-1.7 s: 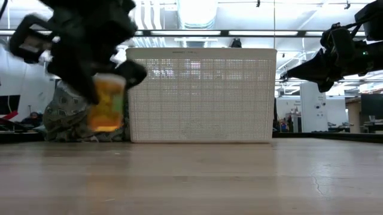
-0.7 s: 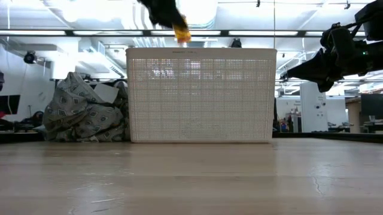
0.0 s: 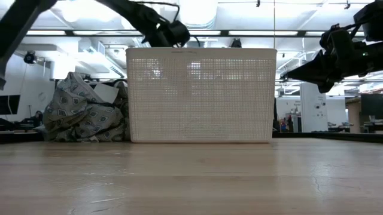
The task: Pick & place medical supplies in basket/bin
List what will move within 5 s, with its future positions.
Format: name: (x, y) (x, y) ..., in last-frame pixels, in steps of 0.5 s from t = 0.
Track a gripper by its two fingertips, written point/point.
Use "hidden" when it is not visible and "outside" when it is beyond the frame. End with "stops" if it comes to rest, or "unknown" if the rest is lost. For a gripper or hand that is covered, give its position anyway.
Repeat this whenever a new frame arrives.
robot's left gripper: (186, 90)/(189, 90) (179, 103)/(181, 104) (178, 103)/(182, 104) (185, 83)/(188, 80) (188, 17)/(186, 7) outside (106, 5)/outside outside outside outside outside
robot's right gripper: (287, 75)/(287, 75) (287, 77)/(287, 77) (287, 77)/(287, 77) (287, 77)/(287, 77) (287, 77)/(287, 77) (287, 77)/(287, 77) (287, 77)/(287, 77) (287, 78)/(287, 78) (288, 84)/(288, 84) stops

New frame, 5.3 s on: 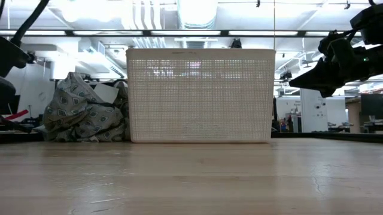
soft orange packet: hidden (1, 107) (29, 54) (154, 7) (192, 25) (205, 64) (217, 126) stops
robot's left gripper: outside outside (5, 81)/outside (160, 18)/(160, 11) (193, 38)/(194, 35) (196, 43)/(199, 37) (195, 12)/(197, 5) outside (130, 6)/outside (106, 19)/(106, 19) (105, 49)/(105, 49)
robot's right gripper: (288, 84)/(288, 84) (288, 84)/(288, 84) (288, 84)/(288, 84) (288, 84)/(288, 84) (288, 84)/(288, 84) (288, 84)/(288, 84) (289, 45)/(289, 45) (291, 54)/(290, 54) stops

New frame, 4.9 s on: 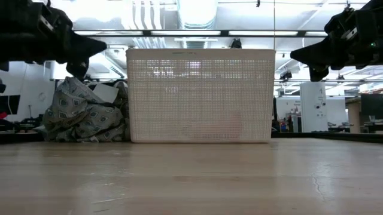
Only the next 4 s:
robot's left gripper: (105, 47)/(105, 47) (103, 67)/(103, 67) (104, 67)/(104, 67) (103, 71)/(103, 71) stops

